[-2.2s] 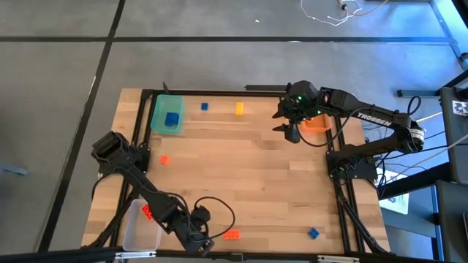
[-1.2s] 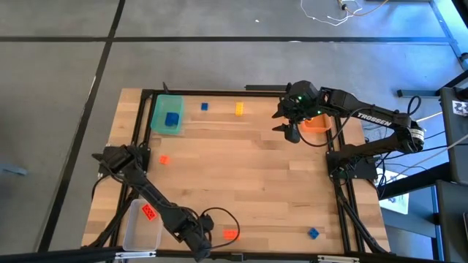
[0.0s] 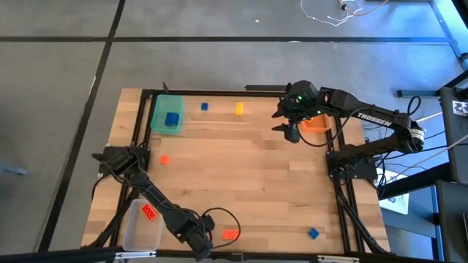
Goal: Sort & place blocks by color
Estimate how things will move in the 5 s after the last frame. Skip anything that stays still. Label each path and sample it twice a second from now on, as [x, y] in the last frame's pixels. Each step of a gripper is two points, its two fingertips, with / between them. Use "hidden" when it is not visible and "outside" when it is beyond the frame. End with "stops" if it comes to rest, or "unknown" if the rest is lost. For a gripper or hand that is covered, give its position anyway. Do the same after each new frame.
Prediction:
robot's left gripper: [198, 229]/[203, 240] [196, 226]/[201, 236] [193, 225]/[200, 234] [193, 226]/[197, 232] [193, 223]/[197, 228] [191, 222]/[195, 227] [166, 225]/[171, 231] [137, 236]/[144, 239] [140, 222]/[147, 224] [140, 223]/[149, 225] [157, 211]/[166, 213]
robot's right gripper: [272, 130]/[272, 118] [272, 130]/[272, 118] [272, 130]/[272, 118] [272, 130]/[272, 118] [271, 129]/[271, 117] [274, 143]/[269, 132] [277, 148]/[270, 138] stops

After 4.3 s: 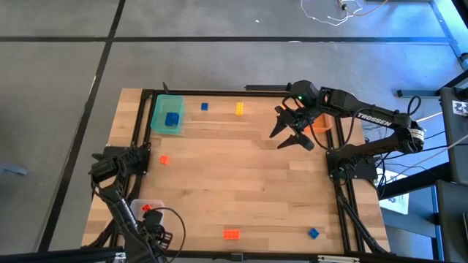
small red block: [164, 159] [164, 159] [164, 159] [164, 159] [164, 159] [164, 159] [164, 159] [164, 159] [166, 159] [173, 159] [178, 159]
robot's left gripper: [140, 223]/[148, 226] [148, 219]/[157, 222] [176, 189]/[185, 193] [191, 160]/[198, 165] [191, 147]/[199, 151] [172, 148]/[179, 151] [164, 151]/[172, 152] [166, 155]/[173, 156] [165, 155]/[172, 156] [165, 159]/[172, 160] [179, 160]/[186, 160]
robot's right gripper: [278, 148]/[270, 138] [277, 148]/[270, 138] [276, 147]/[270, 136] [271, 128]/[272, 117] [276, 128]/[279, 118] stops

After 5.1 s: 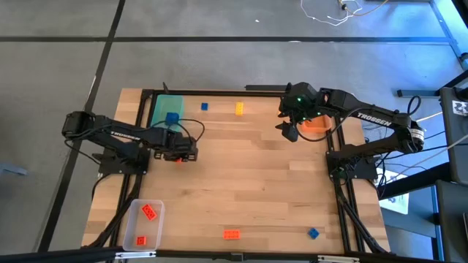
small red block: [178, 159] [178, 159] [179, 159] [181, 160] [182, 159] hidden hidden hidden hidden [142, 232] [142, 232]
robot's left gripper: [180, 159]/[186, 159] [176, 159]/[183, 159] [175, 159]/[184, 159] [176, 160]/[186, 161] [176, 162]/[185, 163] [180, 163]/[185, 165] [181, 181]/[183, 186] [149, 212]/[153, 218] [143, 225]/[147, 231] [141, 219]/[147, 228] [151, 209]/[159, 215]
robot's right gripper: [276, 128]/[278, 117] [276, 128]/[278, 117] [276, 128]/[278, 117] [276, 128]/[278, 117] [276, 128]/[278, 117] [276, 128]/[278, 117] [276, 128]/[278, 117] [275, 136]/[275, 126] stops

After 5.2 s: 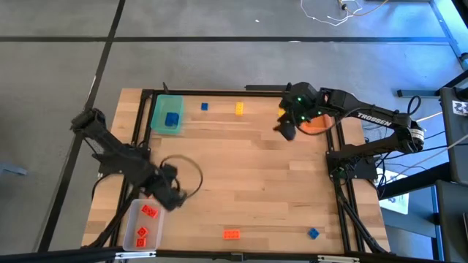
robot's left gripper: [164, 193]/[173, 198] [195, 153]/[203, 157] [207, 113]/[214, 119] [204, 99]/[210, 106] stops
robot's right gripper: [273, 131]/[277, 122] [274, 106]/[284, 102] [274, 108]/[284, 107] [272, 110]/[282, 110] [277, 108]/[287, 108] [277, 109]/[287, 110] [276, 112]/[286, 114] [279, 113]/[284, 113] [273, 110]/[279, 109] [295, 104]/[302, 103] [317, 121]/[324, 121]

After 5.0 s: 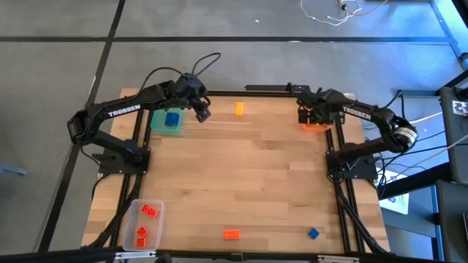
robot's left gripper: [203, 97]/[208, 104] [203, 97]/[208, 104] [203, 97]/[208, 104] [207, 104]/[210, 112] [219, 144]/[218, 154] [219, 197]/[218, 208] [222, 223]/[219, 234] [230, 230]/[227, 240] [231, 231]/[228, 241] [230, 229]/[228, 239] [227, 230]/[227, 236]
robot's right gripper: [317, 121]/[324, 121] [315, 125]/[323, 125] [310, 120]/[323, 122] [293, 109]/[305, 106] [288, 111]/[297, 104] [286, 113]/[294, 105] [286, 112]/[294, 104] [284, 110]/[292, 102] stops

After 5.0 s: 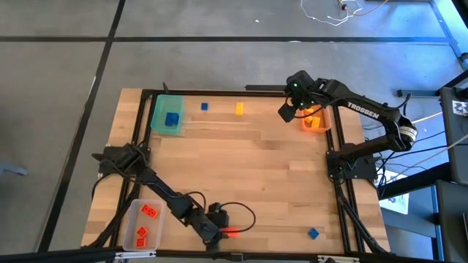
long red block: [230, 232] [199, 217] [155, 208] [153, 215] [151, 221] [149, 227] stops
robot's left gripper: [227, 230]/[227, 236] [201, 213]/[203, 219] [154, 209]/[156, 215] [144, 221]/[147, 227] [146, 222]/[151, 229] [156, 209]/[162, 215] [184, 156]/[191, 162] [186, 134]/[191, 141] [189, 131]/[193, 139] [192, 134]/[196, 141] [196, 140]/[198, 148]
robot's right gripper: [283, 109]/[291, 101] [282, 109]/[291, 101] [282, 108]/[290, 101] [281, 107]/[289, 99] [281, 107]/[289, 99] [280, 110]/[287, 101] [293, 137]/[296, 128] [316, 172]/[316, 162] [329, 203]/[320, 191] [331, 227]/[319, 216] [320, 234]/[309, 224]

